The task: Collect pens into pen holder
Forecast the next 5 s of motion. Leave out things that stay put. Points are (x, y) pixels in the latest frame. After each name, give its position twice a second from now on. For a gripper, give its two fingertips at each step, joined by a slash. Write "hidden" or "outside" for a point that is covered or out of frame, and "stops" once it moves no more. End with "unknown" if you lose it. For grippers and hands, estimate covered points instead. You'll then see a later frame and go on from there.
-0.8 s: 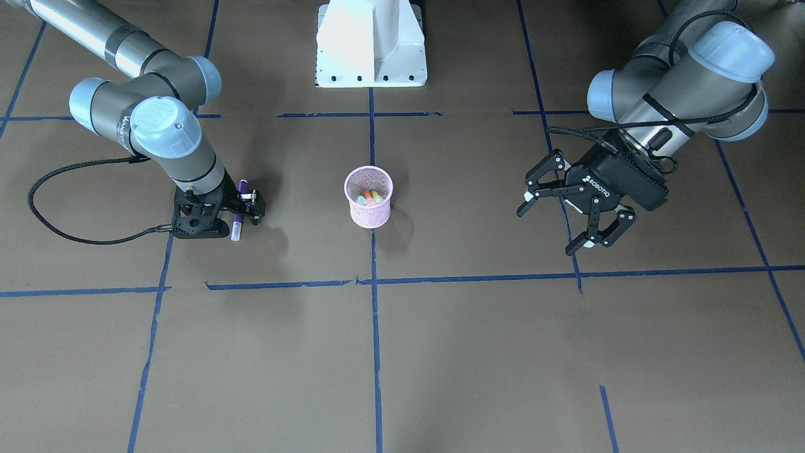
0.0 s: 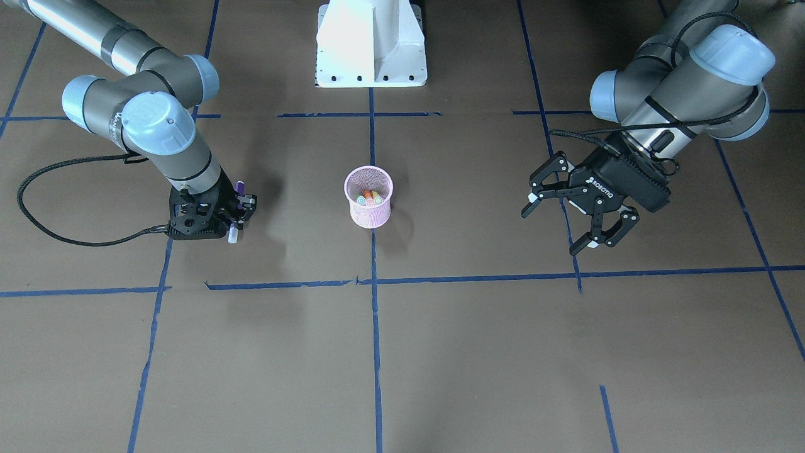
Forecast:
purple marker pen: (237, 211) (250, 205) (292, 183) (349, 152) (360, 163) (366, 171) (370, 176) (371, 185) (372, 195) stops
robot's left gripper: (569, 251)/(525, 217) (580, 254)/(536, 223) (635, 262)/(589, 235) (662, 261)/(615, 237) (666, 259)/(620, 236) (668, 260)/(622, 238) (669, 261)/(623, 239) (669, 261)/(623, 240) (684, 260)/(638, 239) (774, 257)/(722, 241) outside
robot's right gripper: (242, 225)/(234, 226) (256, 209)/(246, 211) (312, 181)/(302, 185) (361, 152)/(351, 157) (370, 166)/(360, 170) (371, 173)/(362, 177) (376, 173)/(365, 178) (405, 153)/(362, 173) (400, 143)/(352, 166) (280, 199)/(223, 217) (82, 217)/(20, 234)

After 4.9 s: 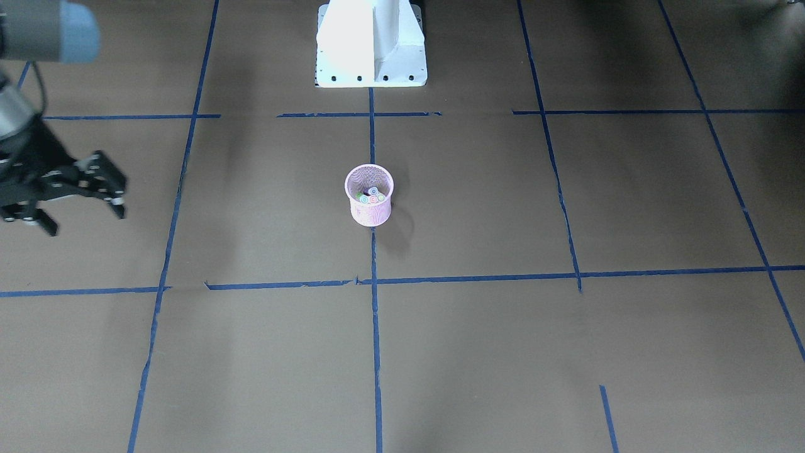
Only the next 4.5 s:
robot's right gripper: (125, 216)/(63, 232) outside outside outside outside outside stops

